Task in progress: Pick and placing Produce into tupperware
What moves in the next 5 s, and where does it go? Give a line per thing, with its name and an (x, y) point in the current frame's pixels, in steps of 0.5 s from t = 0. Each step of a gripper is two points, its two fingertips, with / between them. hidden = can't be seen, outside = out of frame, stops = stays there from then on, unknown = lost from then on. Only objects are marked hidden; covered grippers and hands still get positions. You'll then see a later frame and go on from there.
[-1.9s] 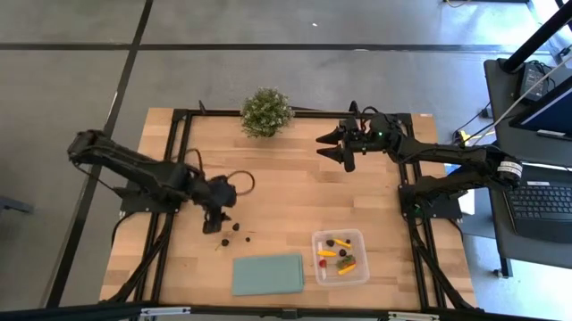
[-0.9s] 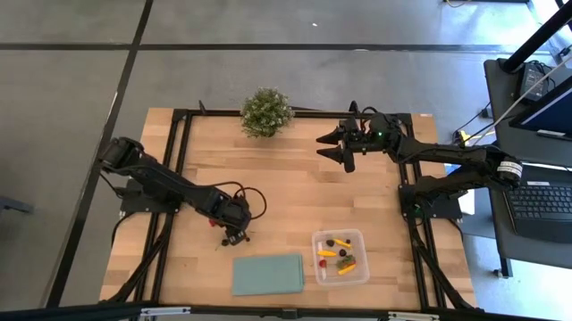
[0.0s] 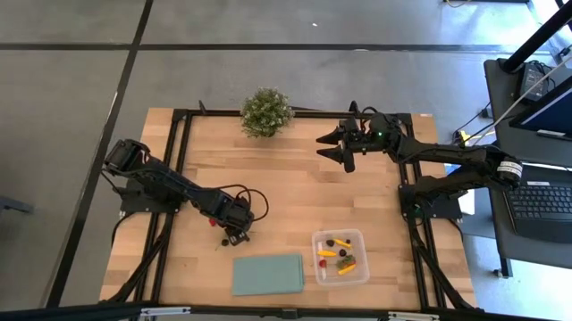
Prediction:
blackberry: hidden hidden (295, 190) (324, 214) (334, 236) (330, 243) (324, 248) (321, 251) stops
robot's left gripper: (233, 224)/(236, 229) (240, 221)/(242, 225) (284, 191)/(284, 196) (327, 210)/(325, 215) (338, 237)/(335, 241) (332, 249)/(330, 253) (332, 239)/(331, 246) (334, 231)/(333, 241) (293, 215)/(293, 225) (265, 221)/(266, 230) (257, 232)/(259, 237)
robot's right gripper: (317, 151)/(316, 141) (317, 151)/(316, 141) (317, 150)/(316, 140) (317, 150)/(317, 139) (318, 153)/(318, 144) (318, 155)/(320, 147) (319, 157)/(321, 150) (321, 161)/(323, 153) (322, 163)/(324, 154) (322, 163)/(324, 154) (320, 158)/(323, 149)

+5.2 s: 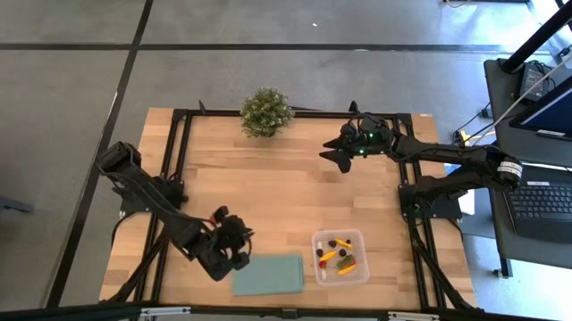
robot's left gripper: (253, 231)/(254, 233) (232, 213)/(233, 213) (227, 216)/(232, 222) (233, 224)/(238, 234) (240, 228)/(244, 239) (246, 230)/(250, 240) (247, 226)/(253, 236) (248, 229)/(253, 241) (247, 227)/(253, 238) (249, 232)/(255, 243) (249, 231)/(254, 241)

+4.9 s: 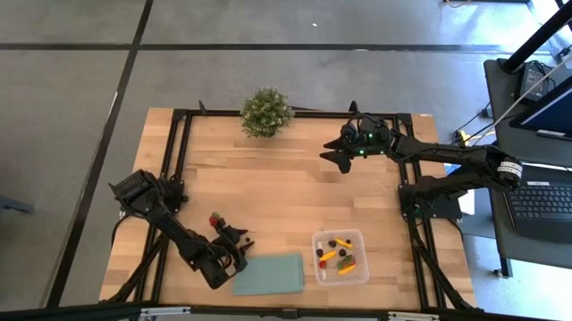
small blueberry: (248, 239) (247, 238) (248, 235) (248, 235) (274, 238) (305, 241) (337, 245) (336, 255) (336, 275) stops
robot's left gripper: (249, 231)/(254, 241) (249, 234)/(252, 240) (250, 236)/(251, 238) (249, 236)/(250, 238) (267, 234)/(268, 236) (313, 222)/(313, 224) (338, 244)/(339, 245) (339, 248)/(339, 249) (306, 198)/(306, 202) (241, 181)/(244, 190) (226, 202)/(232, 218)

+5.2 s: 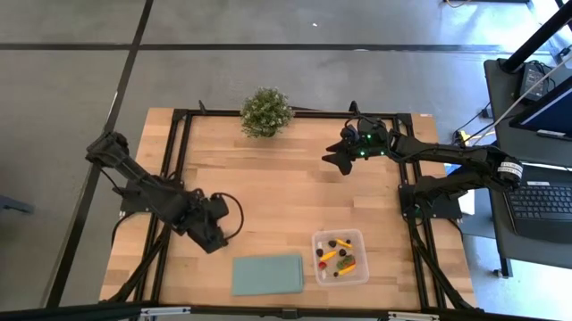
dark cherry with stem: (224, 243) hidden hidden hidden hidden hidden hidden hidden (317, 215) (341, 239) (341, 251)
robot's left gripper: (214, 214)/(221, 229) (228, 232)/(232, 245) (225, 231)/(227, 244) (228, 236)/(229, 249) (225, 237)/(227, 250) (227, 240)/(227, 246) (230, 242)/(231, 248) (270, 220)/(270, 225) (320, 209)/(320, 215) (347, 243)/(346, 249) (341, 249)/(341, 255)

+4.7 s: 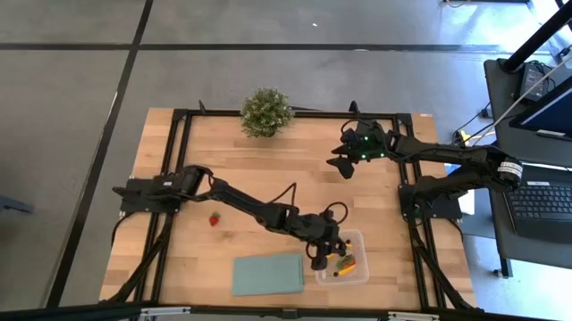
dark cherry with stem: (342, 247) (341, 253) (332, 259) stops
robot's left gripper: (345, 247)/(344, 252) (343, 247)/(342, 255) (343, 244)/(343, 251) (308, 194)/(309, 210) (223, 184)/(235, 195) (208, 209)/(221, 217) (209, 217)/(221, 223) (212, 219)/(222, 224) (212, 221)/(220, 226) (210, 223)/(218, 227) (215, 221)/(220, 225)

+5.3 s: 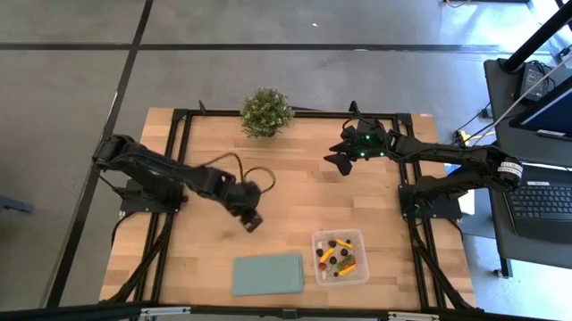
red strawberry: hidden (327, 216) (335, 243) (339, 256) stops
robot's left gripper: (251, 216)/(254, 220) (320, 210)/(319, 217) (343, 251)/(342, 257) (338, 255)/(338, 262) (341, 252)/(341, 260) (344, 236)/(341, 247) (257, 180)/(261, 196) (222, 180)/(227, 197) (193, 185)/(200, 199) (182, 194)/(187, 207) (185, 191)/(187, 204)

